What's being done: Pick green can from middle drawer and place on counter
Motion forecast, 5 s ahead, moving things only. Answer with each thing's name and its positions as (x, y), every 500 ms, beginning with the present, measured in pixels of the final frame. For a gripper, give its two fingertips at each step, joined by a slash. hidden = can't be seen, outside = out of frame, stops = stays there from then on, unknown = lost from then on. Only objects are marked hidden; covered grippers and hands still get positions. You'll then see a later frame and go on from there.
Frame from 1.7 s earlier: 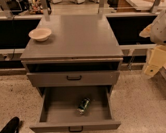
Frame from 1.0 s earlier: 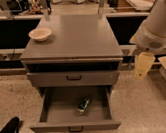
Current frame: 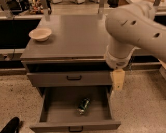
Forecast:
robot gripper: (104, 57)/(117, 90) (99, 61)/(115, 92) (93, 65)/(112, 94) (86, 72)/(110, 99) (80, 79)/(107, 103) (76, 83)/(105, 103) (76, 88)/(105, 106) (77, 95)/(108, 110) (80, 101)/(110, 115) (81, 102)/(110, 116) (79, 99)/(106, 111)

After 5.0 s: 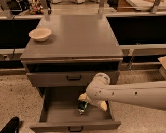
green can: (84, 106) (84, 106) (84, 106) (84, 106) (84, 106) (85, 107) (85, 107) (86, 106) (87, 105) (91, 99) (95, 91)
robot gripper: (79, 99)/(106, 111) (78, 99)/(104, 111) (76, 100)/(101, 110) (75, 101)/(98, 110) (76, 101)/(98, 111) (78, 104)/(92, 111) (79, 105)/(90, 110) (79, 105)/(90, 110) (80, 103)/(93, 109) (84, 97)/(97, 102) (87, 89)/(102, 93)

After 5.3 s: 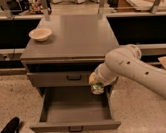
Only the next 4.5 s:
green can: (98, 85) (98, 76) (96, 65) (94, 54) (92, 43) (90, 42) (89, 42) (88, 42) (86, 42) (86, 42)
robot gripper: (89, 83)/(104, 86) (88, 74)/(105, 76) (87, 64)/(103, 66) (85, 54)/(101, 56) (82, 43)/(99, 46) (82, 42)/(97, 46) (81, 42)/(96, 45) (77, 40)/(98, 46) (73, 39)/(100, 46) (71, 38)/(101, 46)

